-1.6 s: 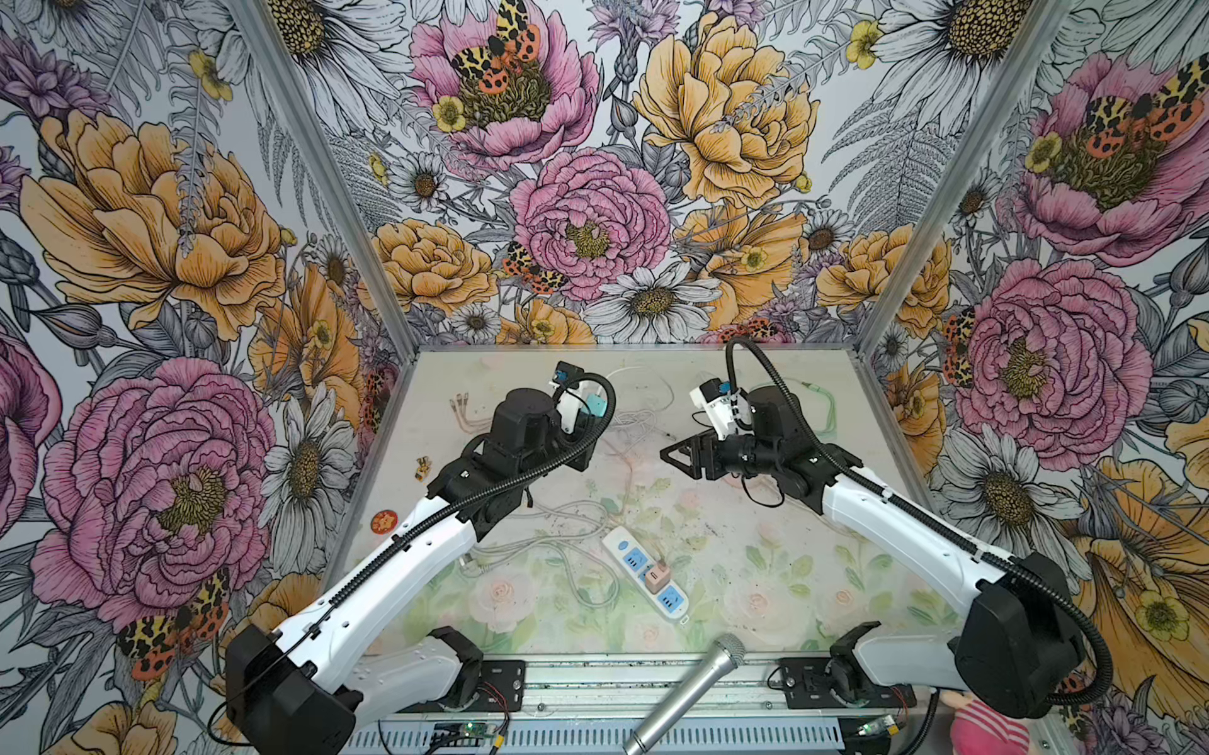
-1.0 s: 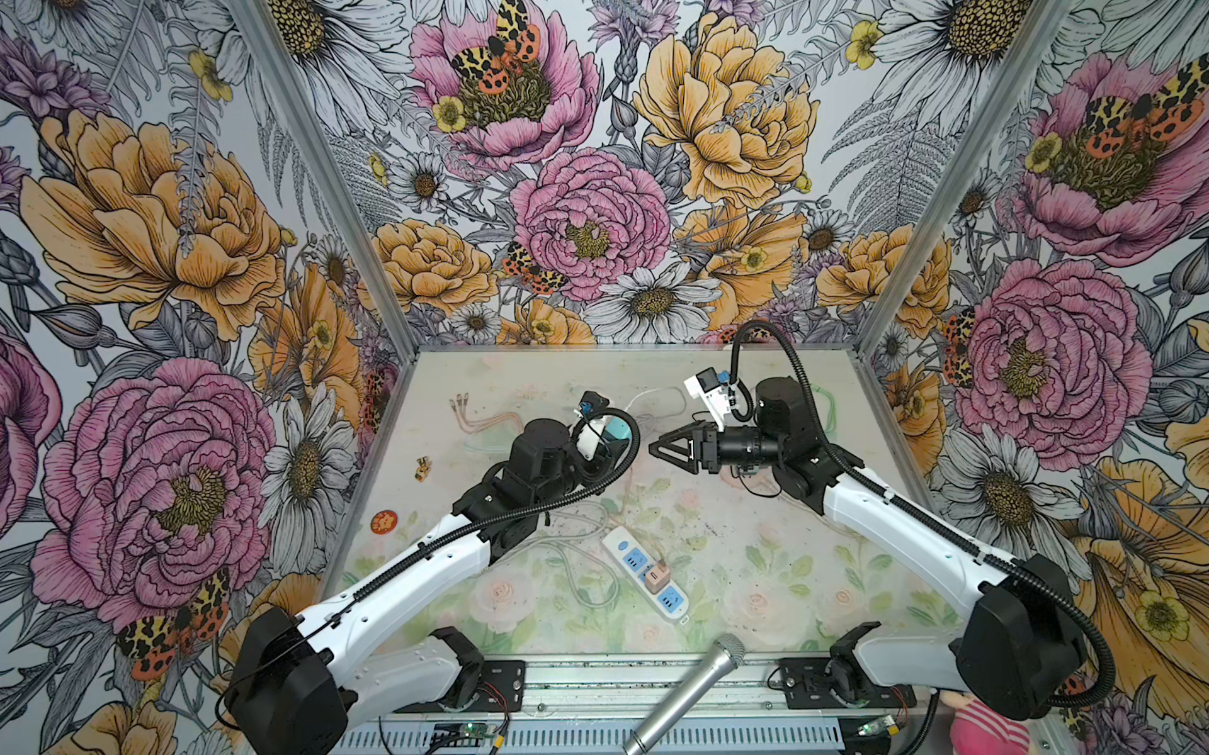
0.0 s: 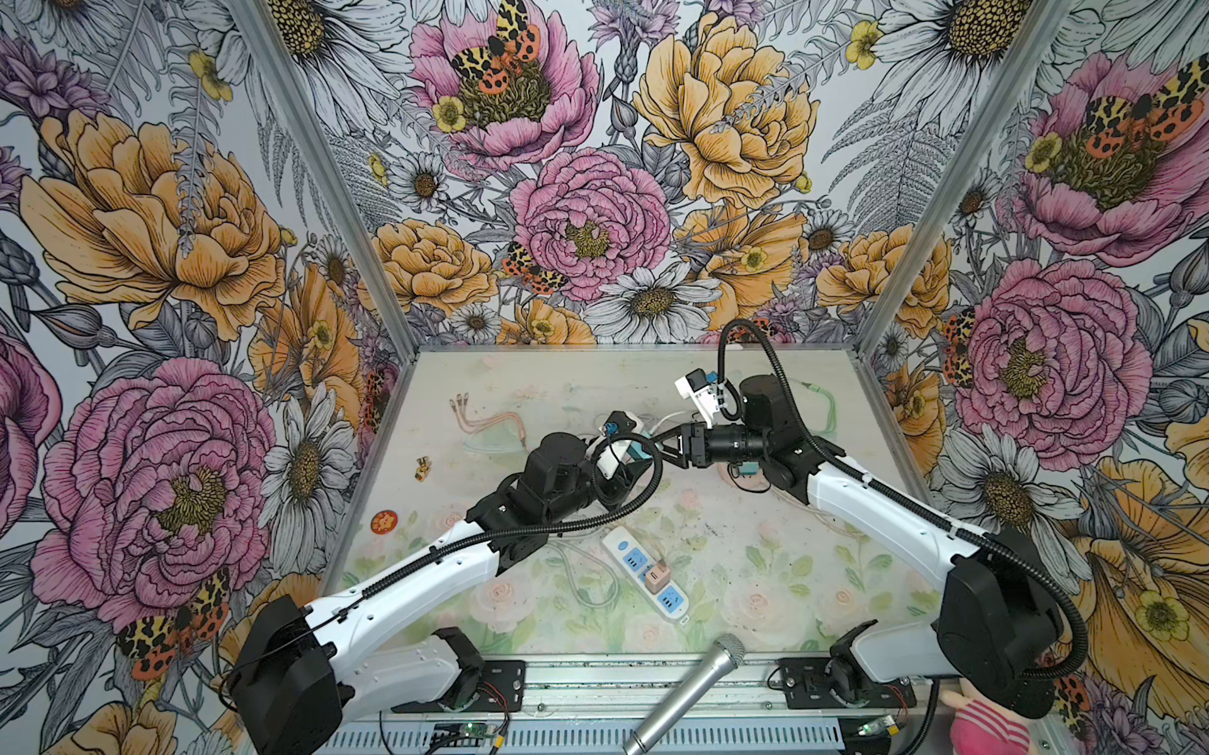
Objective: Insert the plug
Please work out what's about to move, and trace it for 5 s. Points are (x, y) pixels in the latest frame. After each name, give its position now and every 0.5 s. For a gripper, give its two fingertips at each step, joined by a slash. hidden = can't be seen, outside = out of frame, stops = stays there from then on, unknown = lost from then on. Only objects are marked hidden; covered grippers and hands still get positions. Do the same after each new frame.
right gripper: (648, 440)/(650, 449) (649, 440)/(651, 448) (651, 440)/(653, 447) (651, 439)/(653, 445) (650, 438)/(652, 444) (652, 437)/(654, 443) (656, 432)/(658, 437) stops

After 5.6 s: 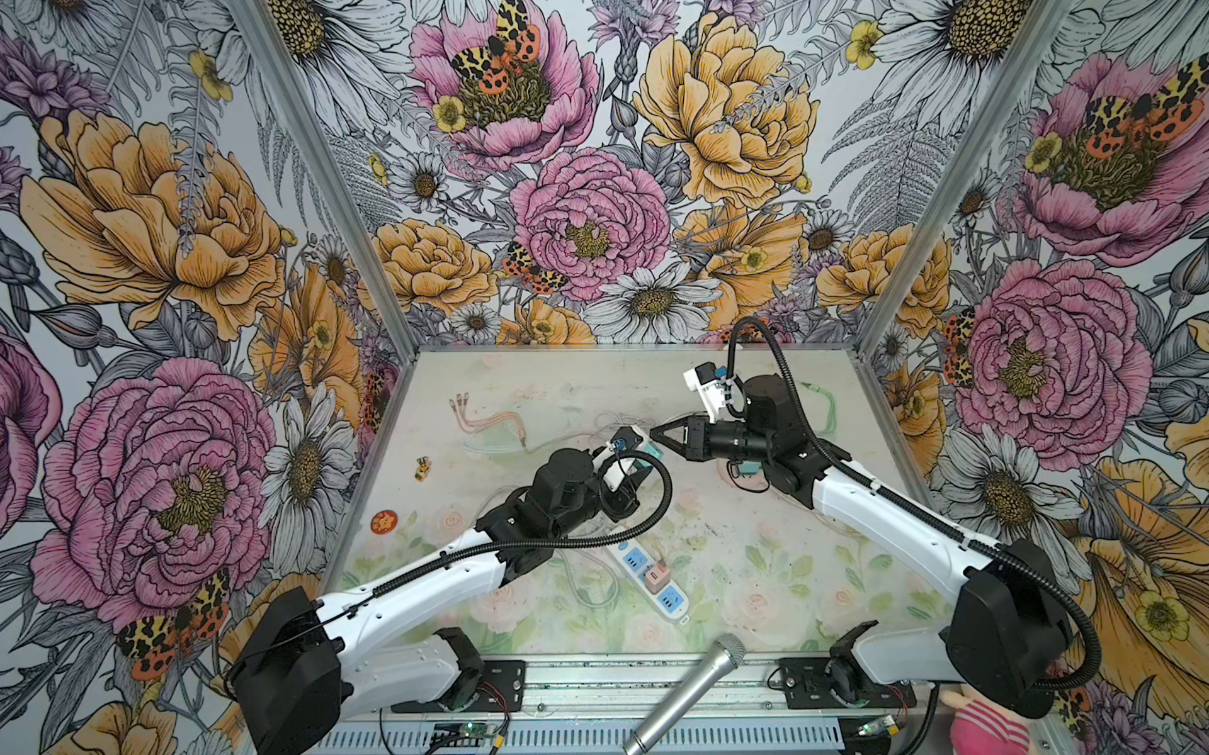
teal plug: (648, 453) (648, 453) (646, 457) (650, 449) (655, 444) (663, 443) (680, 457) (689, 470) stops
left gripper: (640, 451)/(652, 462) (638, 451)/(652, 462) (640, 453)/(652, 464) (642, 445)/(656, 457) (637, 439)/(652, 458) (629, 431)/(646, 453) (612, 413)/(625, 425) (622, 432)/(631, 442) (633, 434)/(642, 443) (643, 433)/(653, 441) (648, 406)/(655, 414)
right gripper: (650, 430)/(650, 436) (648, 428)/(650, 434) (650, 428)/(652, 438) (646, 438)/(652, 451) (653, 439)/(658, 451) (663, 442)/(666, 453) (684, 451)/(682, 464) (693, 466)/(689, 478) stops

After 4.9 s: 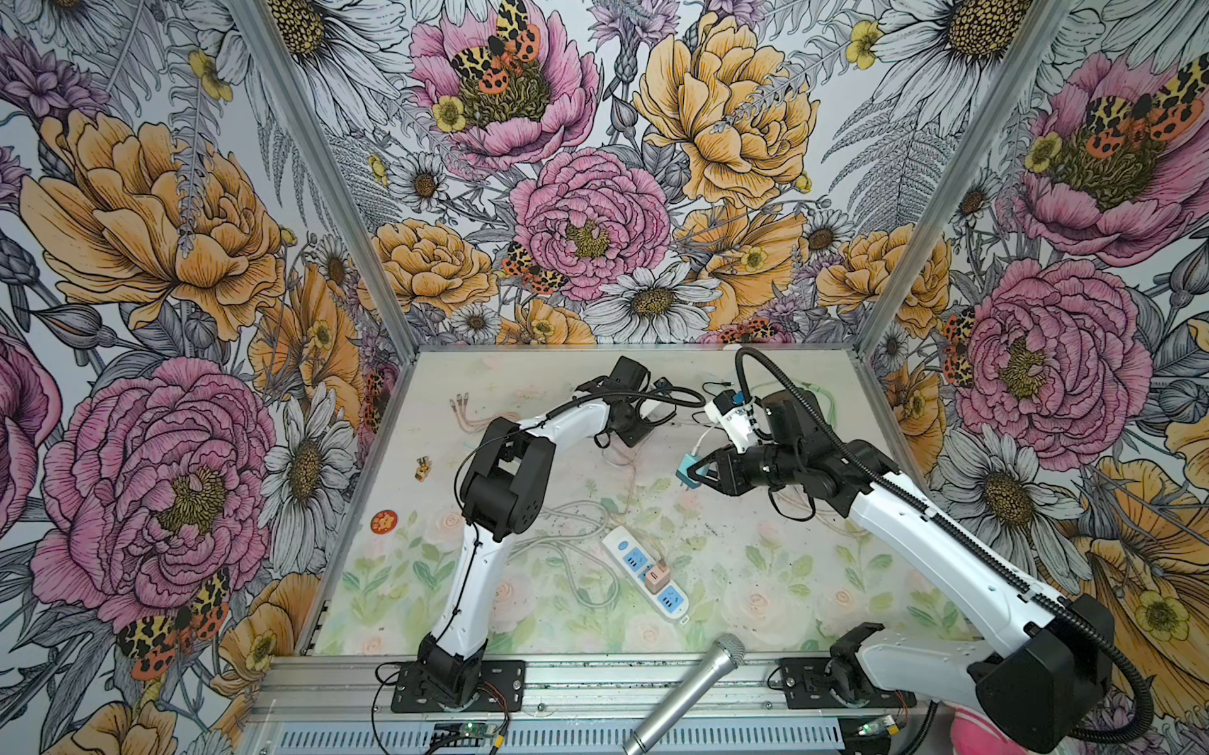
teal plug: (688, 470) (694, 467) (689, 477) (676, 490) (655, 479) (620, 497) (608, 530) hidden hidden (627, 530) (624, 521)
left gripper: (650, 415)/(657, 423) (639, 370)/(645, 380) (638, 386)/(644, 396) (628, 406)/(635, 414) (595, 422)/(605, 431) (554, 477)/(565, 484) (532, 504)/(545, 510) (537, 506)/(550, 513) (549, 515)/(561, 523) (565, 528)/(576, 536) (592, 554)/(601, 566)
right gripper: (691, 466)/(688, 478) (698, 463)/(694, 474) (693, 471)/(689, 483) (679, 484)/(674, 496) (659, 474)/(653, 486) (626, 493)/(620, 505) (615, 528)/(609, 541) (626, 534)/(622, 545) (630, 532)/(626, 543) (632, 528)/(628, 540) (628, 519)/(621, 530)

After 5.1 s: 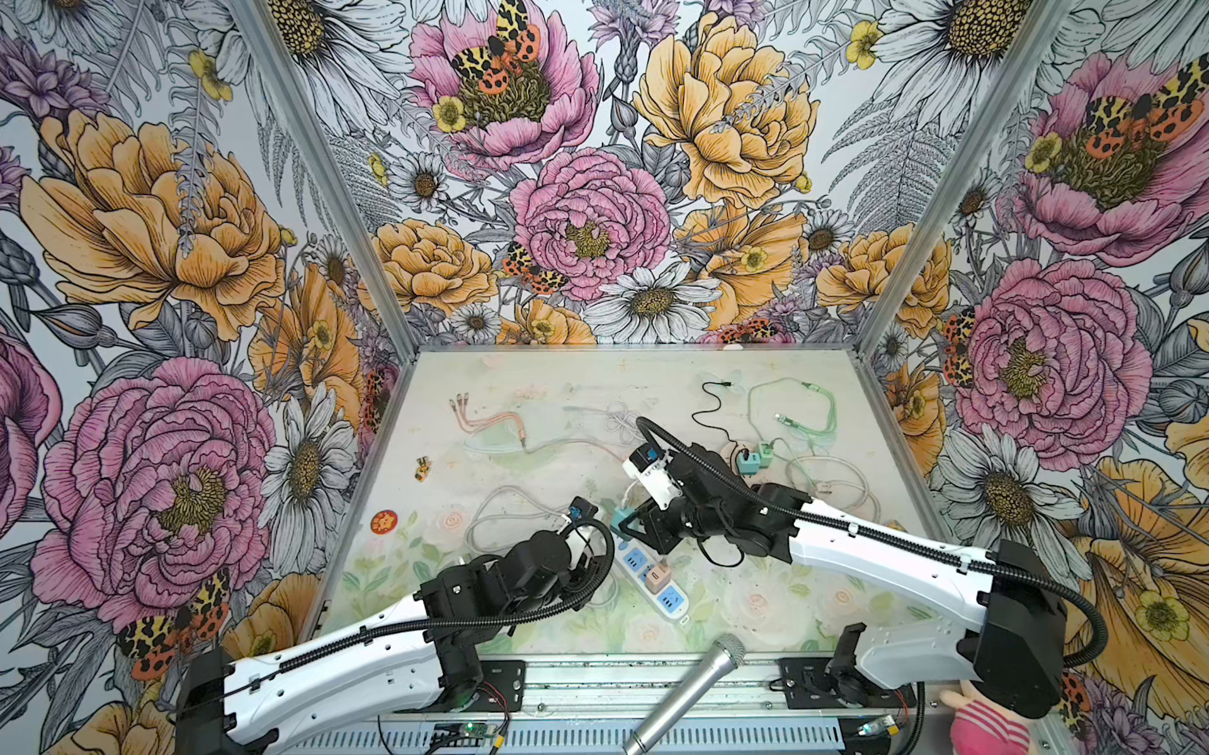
left gripper: (597, 559)/(606, 572) (604, 550)/(614, 565) (611, 541)/(622, 558) (619, 537)/(630, 555) (627, 536)/(638, 555) (624, 535)/(635, 553) (611, 532)/(622, 548) (584, 525)/(594, 540) (557, 519)/(566, 532) (538, 515)/(547, 527) (535, 516)/(544, 527)
right gripper: (627, 517)/(620, 528) (629, 518)/(622, 530) (630, 519)/(624, 532) (635, 518)/(629, 532) (640, 515)/(635, 530) (640, 516)/(635, 530) (636, 521)/(631, 534) (626, 532)/(622, 544) (616, 543)/(612, 555) stops

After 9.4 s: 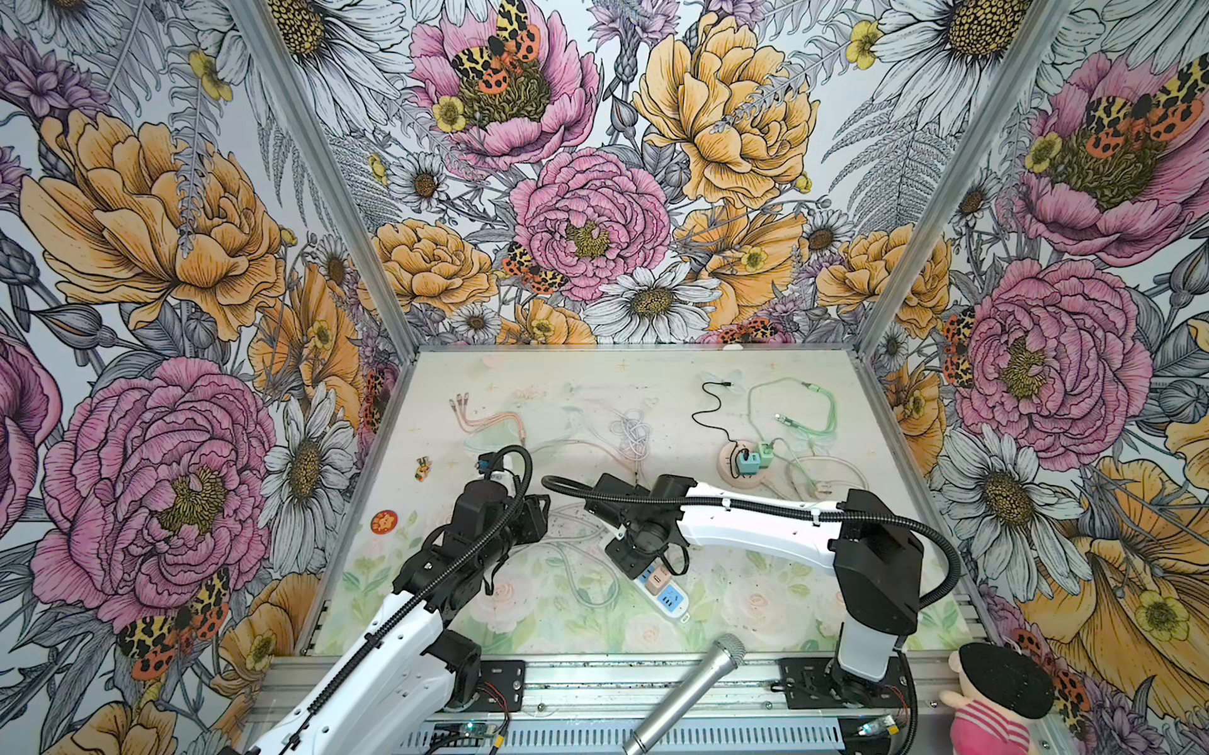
left gripper: (538, 517)/(546, 532) (538, 516)/(546, 531) (538, 515)/(546, 530) (542, 513)/(547, 532) (546, 512)/(547, 534) (550, 510)/(548, 536) (554, 513)/(551, 541) (559, 517)/(555, 545) (565, 525)/(559, 553) (567, 527)/(561, 555) (576, 534)/(569, 562)
right gripper: (614, 545)/(612, 557) (614, 545)/(612, 557) (614, 545)/(612, 557) (618, 545)/(616, 557) (622, 545)/(620, 557) (625, 545)/(623, 557) (628, 545)/(627, 557) (635, 545)/(634, 557) stops

